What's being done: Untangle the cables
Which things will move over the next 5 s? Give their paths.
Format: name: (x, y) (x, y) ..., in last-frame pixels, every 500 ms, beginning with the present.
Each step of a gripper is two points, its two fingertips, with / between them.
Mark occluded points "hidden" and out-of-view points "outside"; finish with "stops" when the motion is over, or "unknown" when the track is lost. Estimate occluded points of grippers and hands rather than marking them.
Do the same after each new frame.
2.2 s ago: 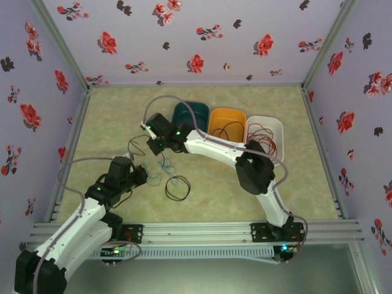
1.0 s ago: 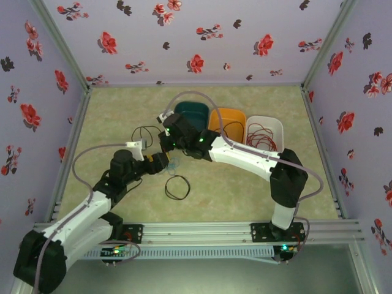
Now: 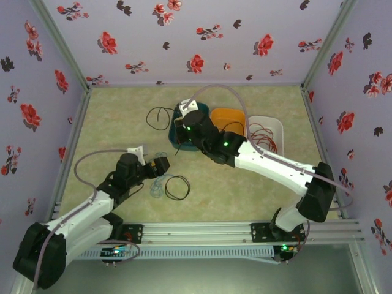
black cable: (164, 124) (175, 126) (208, 121) (219, 125) (223, 131) (224, 133) stops
robot's left gripper: (155, 164)/(168, 160) (156, 149)/(169, 146) (159, 136)/(173, 135) (154, 139)/(170, 136) (151, 142)/(168, 139) (149, 146)/(167, 142) (148, 150)/(165, 146) (142, 162)/(161, 157) (139, 170)/(159, 163) (127, 175)/(144, 163) (126, 176)/(143, 163)
robot's right gripper: (179, 120)/(179, 120) (190, 122)/(191, 122) (217, 118)/(217, 118) (249, 118)/(249, 118) (237, 127)/(237, 127) (235, 132)/(236, 132) (234, 129)/(241, 131) (227, 128)/(234, 129) (192, 167)/(198, 165) (174, 167)/(181, 164) (179, 175)/(185, 171)

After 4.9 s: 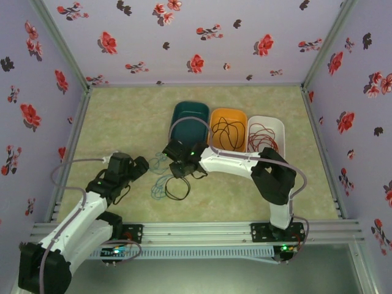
black cable: (178, 188) (178, 188) (177, 185) (179, 172) (186, 156) (184, 151) (183, 157) (181, 170) (183, 170) (187, 171) (190, 171)
robot's left gripper: (125, 176)/(142, 163) (127, 176)/(144, 163) (128, 176)/(145, 164) (136, 172)/(152, 162) (157, 159)/(168, 154) (171, 153)/(176, 150) (172, 148)/(172, 148) (172, 135)/(173, 135) (174, 140)/(174, 140) (179, 145)/(179, 145) (182, 146)/(182, 146)
robot's right gripper: (177, 171)/(184, 168) (182, 180)/(188, 177) (186, 180)/(187, 180) (190, 166)/(191, 166) (201, 150)/(202, 150) (196, 147)/(196, 146) (209, 140)/(209, 140) (214, 147)/(227, 147) (198, 157)/(212, 151) (188, 163)/(205, 156) (192, 174)/(204, 169)

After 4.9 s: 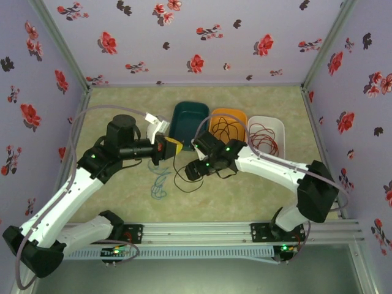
black cable: (187, 175) (201, 157) (218, 146) (229, 131) (234, 124) (231, 128) (231, 132) (230, 133) (229, 134) (228, 134) (227, 137)
robot's left gripper: (182, 146)/(182, 146) (173, 152)/(173, 152) (173, 153)/(182, 155) (173, 143)/(189, 146) (169, 144)/(186, 147) (169, 146)/(186, 148) (169, 147)/(186, 149) (169, 147)/(186, 149) stops
robot's right gripper: (190, 174)/(205, 168) (214, 159)/(215, 159) (225, 142)/(226, 142) (242, 121)/(243, 121) (242, 117)/(243, 117) (236, 125)/(237, 125) (234, 126)/(238, 127) (237, 126)/(237, 126) (229, 122)/(230, 122) (229, 121)/(231, 121) (233, 112)/(240, 111)

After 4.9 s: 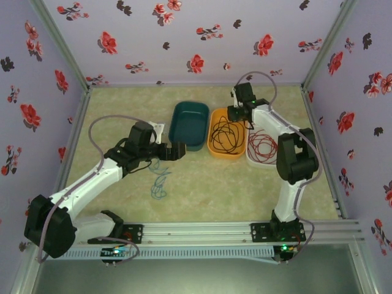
light blue cable: (159, 164) (159, 164) (159, 164) (160, 159) (160, 155) (161, 151) (161, 152) (164, 155) (166, 156) (167, 154) (168, 151)
robot's left gripper: (166, 147)/(184, 148) (155, 152)/(173, 148) (151, 160)/(162, 157) (155, 166)/(160, 164) (159, 161)/(159, 161) (153, 150)/(153, 150) (152, 152)/(153, 152) (157, 154)/(157, 154) (160, 153)/(160, 153) (160, 152)/(160, 152) (161, 149)/(161, 149)
robot's right gripper: (232, 115)/(238, 114) (224, 120)/(244, 119) (205, 147)/(227, 144) (194, 153)/(216, 150) (181, 164)/(201, 159) (166, 169)/(185, 161) (171, 157)/(188, 152) (176, 148)/(193, 145) (178, 151)/(189, 149) (174, 155)/(184, 154) (175, 155)/(184, 154)

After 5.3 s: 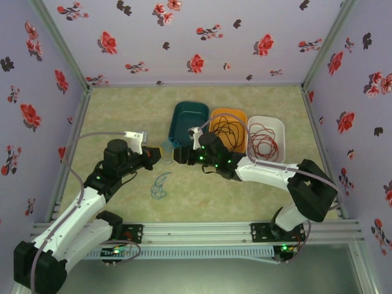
light blue cable: (169, 148) (170, 149) (168, 155) (165, 156) (168, 153) (172, 151) (174, 150) (178, 148) (192, 144) (192, 139) (189, 133)
robot's left gripper: (162, 149)/(162, 149) (164, 150)/(164, 150) (165, 154)/(165, 154) (156, 152)/(156, 152) (160, 151)/(160, 151) (164, 149)/(164, 149) (165, 149)/(165, 149) (162, 149)/(162, 149) (157, 155)/(160, 156) (156, 154)/(166, 156) (158, 137)/(171, 142)
robot's right gripper: (174, 152)/(182, 151) (177, 148)/(185, 148) (190, 142)/(190, 142) (209, 144)/(217, 144) (181, 153)/(191, 149) (181, 154)/(187, 150) (181, 153)/(185, 149) (195, 145)/(195, 145) (215, 130)/(215, 129) (210, 116)/(211, 116) (201, 114)/(201, 114)

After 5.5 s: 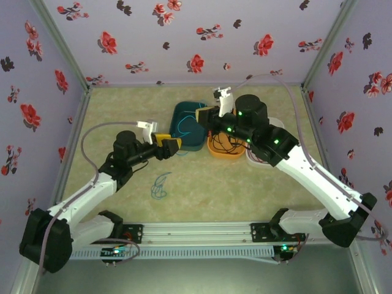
light blue cable: (186, 127) (188, 127) (188, 128) (185, 130) (181, 129) (176, 132) stops
robot's left gripper: (171, 136)/(180, 140) (182, 137)/(189, 139) (175, 133)/(183, 132) (169, 135)/(175, 131) (158, 141)/(164, 140) (169, 140)/(172, 144) (170, 144)/(172, 149) (167, 140)/(169, 145) (160, 137)/(163, 143) (162, 136)/(165, 141) (167, 134)/(169, 138)
robot's right gripper: (197, 112)/(198, 112) (196, 112)/(196, 111) (196, 111)/(196, 111) (192, 111)/(193, 111) (187, 111)/(188, 111) (182, 110)/(182, 110) (183, 106)/(183, 105) (183, 105)/(183, 105) (183, 104)/(184, 104) (181, 103)/(181, 103) (180, 103)/(181, 103)

